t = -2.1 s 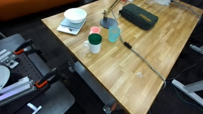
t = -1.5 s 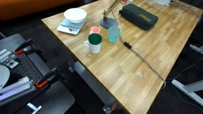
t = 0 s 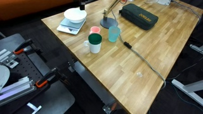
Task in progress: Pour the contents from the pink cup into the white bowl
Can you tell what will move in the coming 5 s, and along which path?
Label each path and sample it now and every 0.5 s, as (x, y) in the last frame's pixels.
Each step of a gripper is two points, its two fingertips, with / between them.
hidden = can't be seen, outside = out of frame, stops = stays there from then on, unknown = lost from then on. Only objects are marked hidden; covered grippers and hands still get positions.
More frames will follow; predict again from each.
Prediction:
pink cup: (95, 32) (95, 32) (95, 32) (95, 32) (95, 32) (95, 32) (96, 32) (96, 32) (98, 33) (98, 32) (93, 25)
black robot gripper: (75, 2)/(82, 10) (80, 11)/(87, 19) (84, 20)/(92, 28) (86, 25)/(94, 33) (86, 27)/(93, 34) (86, 30)/(94, 37) (87, 31)/(95, 37) (88, 34)/(95, 38) (90, 34)/(93, 36) (90, 34)/(92, 35) (86, 28)/(88, 29)

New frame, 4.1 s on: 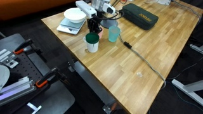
pink cup: (98, 33) (97, 31) (91, 22) (86, 15) (86, 14) (84, 13) (78, 7) (77, 8) (78, 8) (78, 5) (79, 5)
black robot gripper: (91, 35)/(93, 36) (90, 33)/(92, 34) (84, 26)/(87, 27) (80, 20)/(82, 21) (79, 20)/(82, 21) (78, 18)/(81, 18) (74, 11)/(78, 11) (75, 11)/(78, 11) (76, 11)/(80, 10) (78, 6)/(82, 4) (81, 4)/(83, 2)

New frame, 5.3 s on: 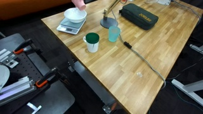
pink cup: (79, 3) (82, 2) (83, 1) (81, 2) (80, 4) (81, 4) (76, 10) (76, 14) (81, 17) (93, 22) (93, 25)
black robot gripper: outside outside outside outside outside (81, 3)/(84, 3) (72, 12)/(76, 13) (71, 17)/(75, 18) (76, 21)/(79, 22) (88, 26)/(91, 27) (88, 28)/(92, 29)

